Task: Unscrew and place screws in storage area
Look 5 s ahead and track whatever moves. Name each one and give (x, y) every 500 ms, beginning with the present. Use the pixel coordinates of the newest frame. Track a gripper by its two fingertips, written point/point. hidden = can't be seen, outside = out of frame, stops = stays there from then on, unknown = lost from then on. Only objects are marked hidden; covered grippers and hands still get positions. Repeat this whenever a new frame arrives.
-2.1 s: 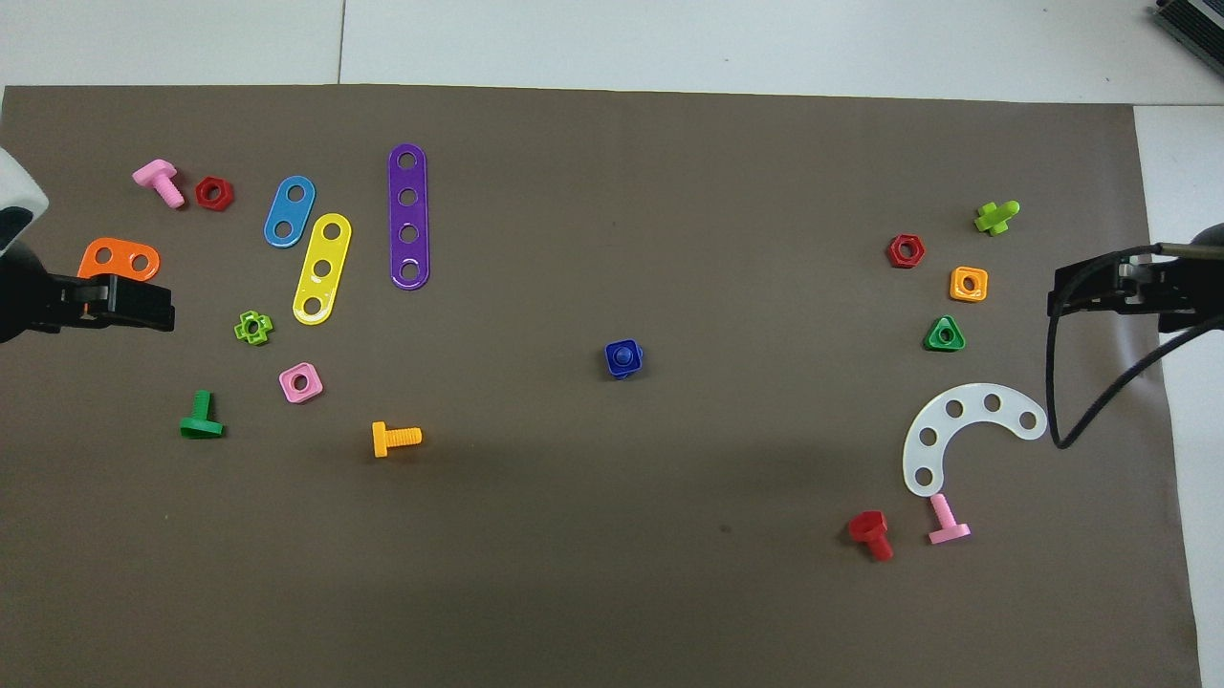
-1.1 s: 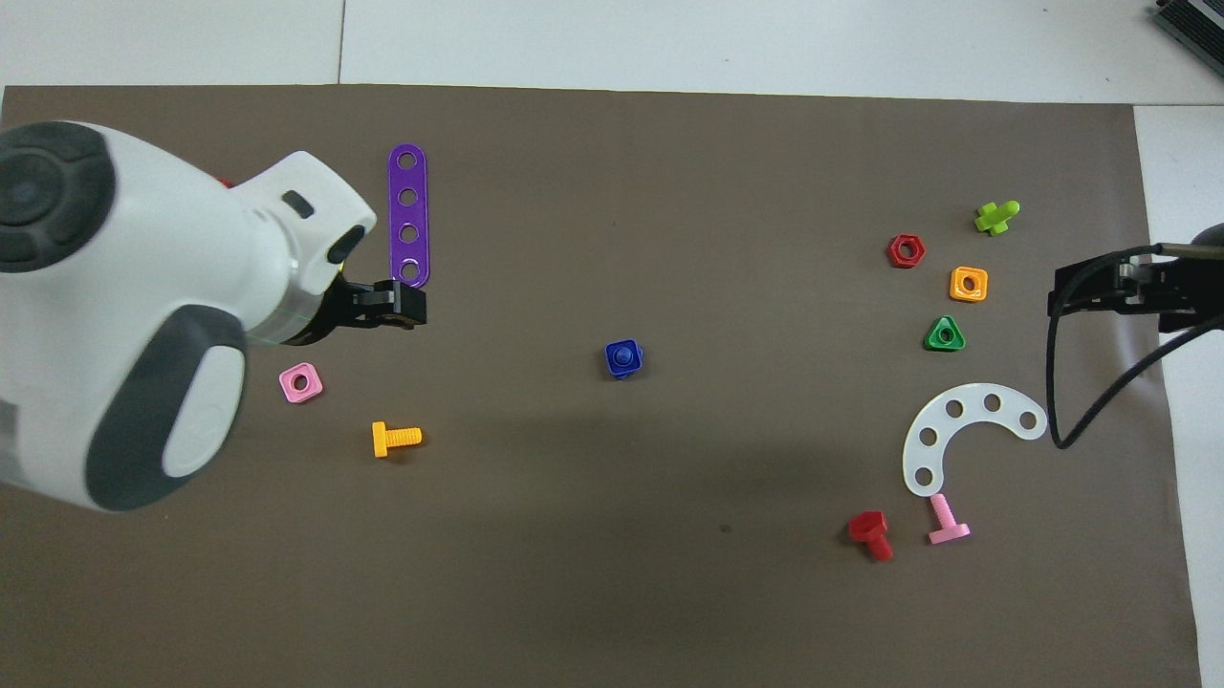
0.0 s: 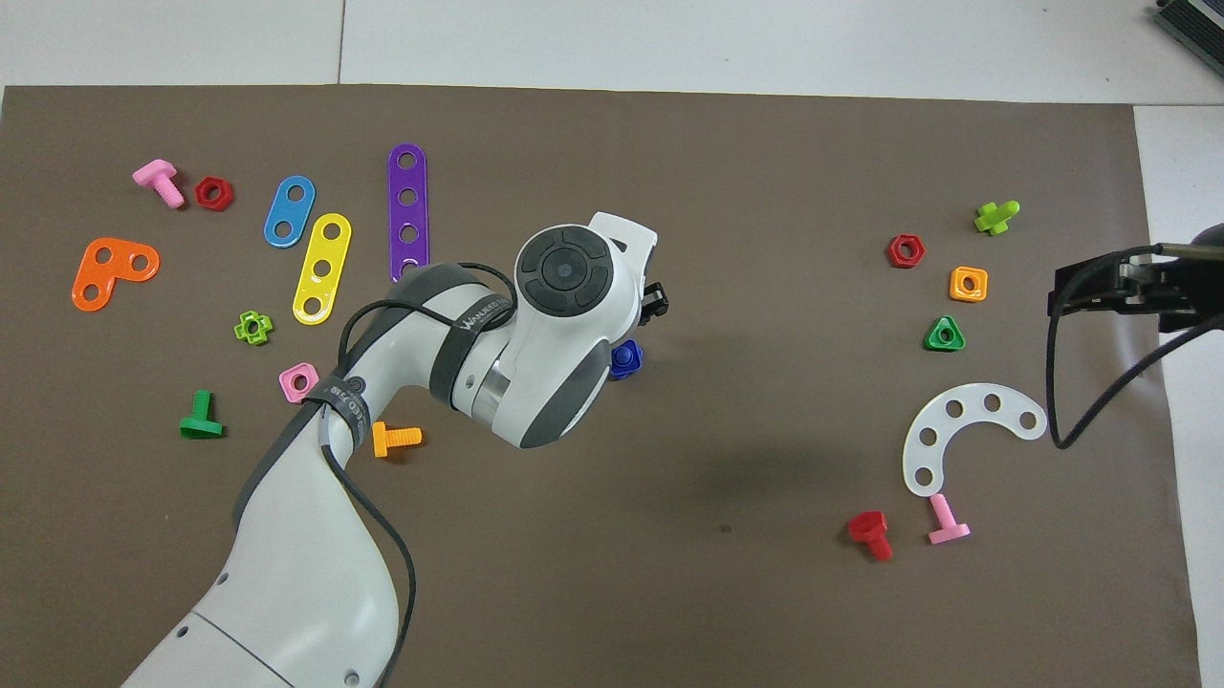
blue square nut: (624, 357) (624, 357) hidden hidden hidden hidden (536, 300) (446, 307) (398, 341) stops
robot's left gripper: (637, 311)/(585, 334) (640, 324)/(593, 344) (646, 338)/(604, 354) (640, 344)/(601, 357) (635, 347)/(604, 357) (632, 331)/(599, 342) (543, 283)/(507, 292) (423, 309)/(387, 307) (405, 337)/(369, 330) (375, 343)/(305, 333) (216, 368)/(127, 365)
robot's right gripper: (1166, 317)/(1060, 303) (1164, 319)/(1059, 305) (1164, 319)/(1058, 305) (1164, 319)/(1058, 305) (1164, 319)/(1059, 305) (1164, 319)/(1059, 305) (1159, 316)/(1054, 303) (960, 331)/(869, 316) (753, 367)/(674, 347) (672, 338)/(603, 318) (643, 343)/(581, 332)

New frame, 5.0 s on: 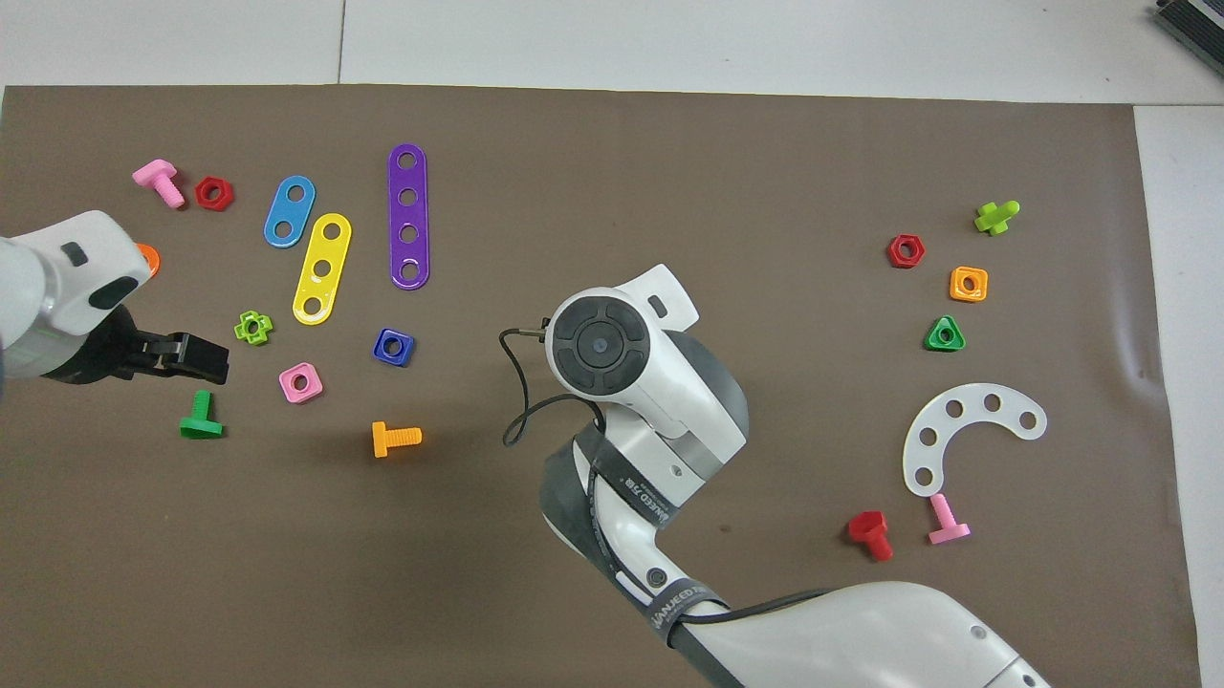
blue triangular-head screw: hidden hidden hidden hidden hidden (840, 313) (864, 315) (887, 323) (874, 334) stops
robot's left gripper: (211, 368)/(122, 365) (111, 380)/(2, 380) (87, 361)/outside (96, 357)/outside (112, 347)/outside (115, 344)/(4, 345) (109, 336)/outside stops
robot's right gripper: (642, 343)/(580, 332) (637, 347)/(584, 339) (631, 344)/(596, 339) (622, 338)/(609, 336) (728, 296)/(714, 292) (841, 294)/(827, 292) (905, 297)/(891, 297) (894, 309)/(880, 309) (902, 314)/(871, 313) (970, 292)/(897, 282) (1138, 286)/(1038, 262)

